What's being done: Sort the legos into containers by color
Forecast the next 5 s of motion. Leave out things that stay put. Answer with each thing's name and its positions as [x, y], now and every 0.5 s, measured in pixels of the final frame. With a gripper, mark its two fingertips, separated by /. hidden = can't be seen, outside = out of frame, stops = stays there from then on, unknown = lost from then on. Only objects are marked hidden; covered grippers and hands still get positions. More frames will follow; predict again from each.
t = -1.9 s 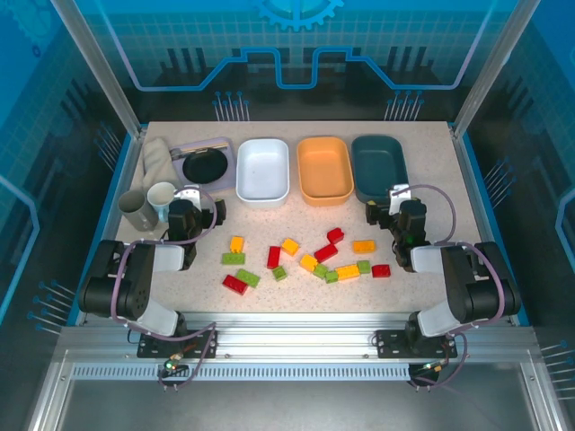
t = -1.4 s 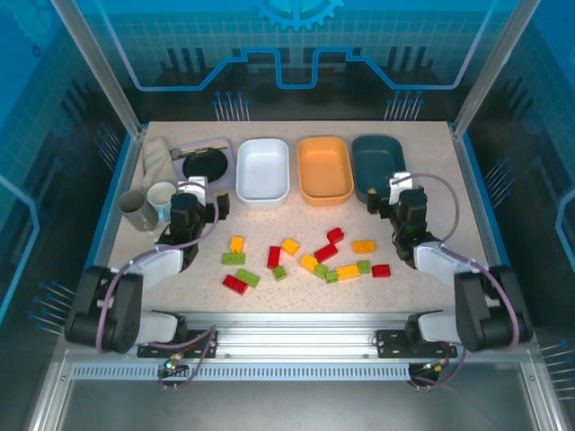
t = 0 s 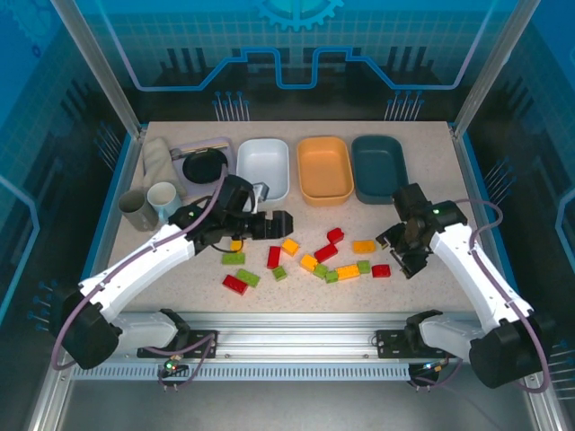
small red lego brick: [381, 270] [381, 270] [381, 271] [382, 266] [385, 212] [377, 178] [373, 177] stops
small yellow lego brick: [236, 244] [236, 244] [236, 244] [236, 244] [236, 244] [236, 244] [236, 244] [236, 244] [236, 244] [236, 244] [243, 220]
robot's left gripper: [263, 228]/[291, 226] [287, 234]/[312, 240] [290, 235]/[315, 241] [292, 237]/[317, 243] [297, 208]/[323, 210] [286, 180]/[311, 172] [285, 180]/[311, 171] [233, 226]/[263, 216] [226, 245]/[251, 242] [231, 246]/[246, 245] [237, 230]/[246, 230]
robot's right gripper: [384, 248]/[401, 269] [380, 258]/[387, 278] [378, 261]/[384, 279] [380, 269]/[384, 280] [386, 209]/[391, 218] [372, 172]/[379, 177] [368, 169]/[381, 178] [328, 156]/[351, 160] [294, 259]/[312, 248] [287, 252]/[304, 241] [291, 240]/[309, 232]

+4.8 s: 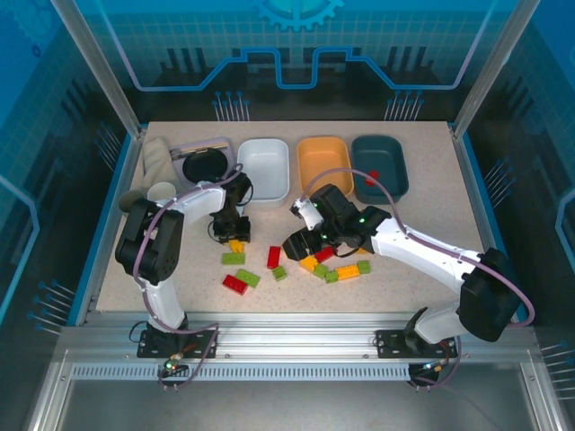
small yellow lego brick: [236, 244] [254, 184] [262, 179] stops
small green lego brick: [363, 267] [363, 267] [363, 267] [363, 267] [363, 267] [363, 266] [366, 268] [360, 231] [347, 209] [332, 194] [318, 178]
robot's left gripper: [234, 244]/[243, 243] [253, 175]/[263, 173] [256, 182]/[266, 180] [254, 174]/[274, 169] [264, 188]/[288, 183] [256, 216]/[279, 211] [255, 221]/[278, 214] [255, 220]/[277, 213] [240, 203]/[265, 190] [227, 212]/[253, 198] [226, 226]/[251, 215]
robot's right gripper: [286, 249]/[303, 239] [312, 198]/[332, 197] [322, 172]/[344, 178] [362, 217]/[380, 232] [367, 261]/[378, 281] [362, 261]/[371, 280] [362, 265]/[368, 278] [367, 247]/[370, 252] [313, 175]/[319, 177] [313, 179]/[322, 182] [307, 160]/[323, 164]

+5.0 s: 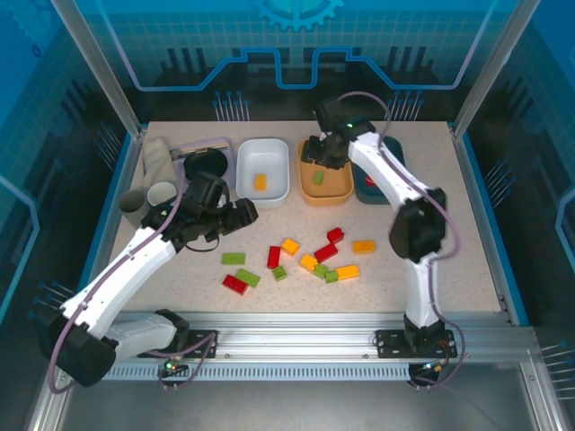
small yellow lego brick: [290, 246] [290, 246] [290, 246] [283, 237] [269, 208] [257, 186] [255, 189] [253, 193] hidden hidden hidden
small red lego brick: [335, 235] [335, 235] [335, 235] [335, 235] [335, 235] [335, 235] [335, 235] [335, 235] [335, 235] [333, 234] [350, 211]
robot's left gripper: [226, 227]/[252, 215] [271, 236]/[294, 241] [282, 240]/[299, 246] [286, 244]/[297, 248] [275, 206]/[287, 208] [248, 189]/[260, 190] [247, 189]/[265, 191] [241, 176]/[267, 171] [231, 209]/[258, 200] [235, 210]/[262, 202] [254, 211]/[279, 205]
robot's right gripper: [307, 160]/[323, 163] [322, 232]/[346, 227] [337, 252]/[362, 247] [336, 253]/[361, 249] [331, 238]/[357, 235] [315, 194]/[339, 197] [329, 202]/[352, 211] [328, 227]/[350, 240] [328, 228]/[344, 243] [331, 232]/[338, 239] [360, 189]/[368, 196]

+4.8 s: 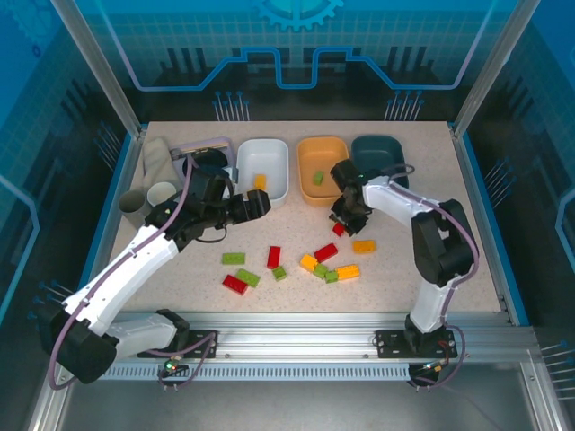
small red lego brick: [340, 227] [367, 187] [373, 185] [374, 187] [374, 188] [374, 188] [374, 188] [374, 188] hidden hidden hidden
long green lego brick: [233, 259] [233, 259] [233, 259] [233, 259] [233, 259] [231, 259] [230, 259] [240, 236] hidden hidden hidden
robot's left gripper: [240, 210]/[266, 203] [262, 211]/[287, 205] [259, 212]/[284, 206] [217, 252]/[244, 239] [216, 264]/[247, 259] [218, 264]/[244, 264] [220, 263]/[242, 264] [232, 242]/[252, 243] [290, 189]/[309, 190] [312, 187]/[331, 188] [311, 190]/[333, 191]
robot's right gripper: [338, 224]/[346, 231] [374, 172]/[381, 177] [367, 182]/[380, 191] [349, 164]/[371, 172] [302, 239]/[326, 236] [298, 242]/[320, 238] [298, 242]/[319, 238] [302, 237]/[323, 234] [336, 192]/[356, 200] [355, 182]/[373, 196] [356, 186]/[374, 201]

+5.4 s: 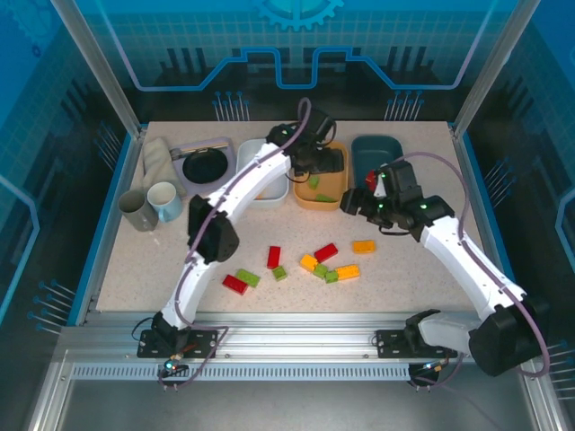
long red lego brick: [325, 252] [325, 252] [324, 251] [327, 243] [347, 208] [384, 174] [387, 180] [389, 185] stops
robot's left gripper: [310, 170]/[335, 167] [246, 208]/[273, 200] [230, 241]/[255, 232] [227, 240]/[252, 232] [243, 234]/[267, 226] [279, 200]/[303, 194] [308, 179]/[332, 174] [312, 183]/[337, 178] [292, 239]/[317, 226] [294, 271]/[314, 252] [304, 273]/[316, 260]
robot's right gripper: [345, 204]/[367, 212] [325, 245]/[344, 255] [322, 248]/[337, 262] [320, 249]/[329, 257] [344, 202]/[352, 208] [382, 173]/[390, 177] [383, 179]/[391, 182] [380, 176]/[396, 181] [342, 182]/[368, 182] [338, 253]/[359, 242] [339, 253]/[361, 243]

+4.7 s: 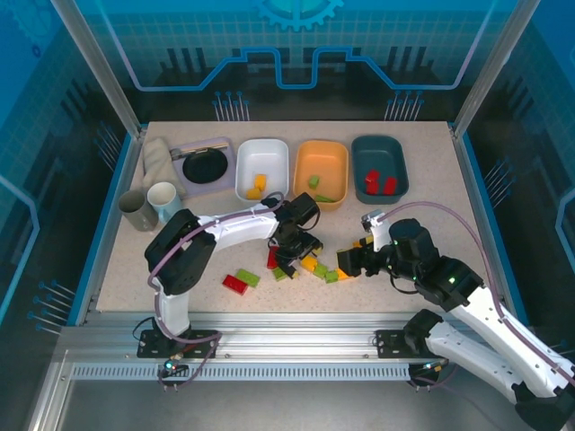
small yellow lego brick: [308, 262] [309, 261] [302, 219] [293, 210] [283, 202] [274, 193] [274, 193] [274, 193] [274, 193] [274, 193] hidden
small green lego brick: [321, 270] [321, 270] [321, 270] [321, 270] [321, 270] [321, 270] [321, 270] [321, 270] hidden hidden [327, 186]
robot's left gripper: [298, 274]/[315, 257] [305, 270]/[314, 261] [298, 225]/[306, 219] [267, 178]/[276, 173] [266, 193]/[278, 189] [263, 190]/[280, 183] [243, 215]/[271, 200] [232, 245]/[258, 230] [233, 244]/[260, 229] [249, 226]/[277, 213] [261, 211]/[290, 199]
robot's right gripper: [338, 253]/[360, 242] [339, 255]/[361, 244] [332, 246]/[355, 237] [305, 198]/[327, 196] [304, 191]/[326, 191] [316, 226]/[339, 219] [313, 276]/[331, 260] [315, 276]/[327, 264] [318, 271]/[325, 264] [319, 190]/[328, 187] [319, 190]/[330, 189]

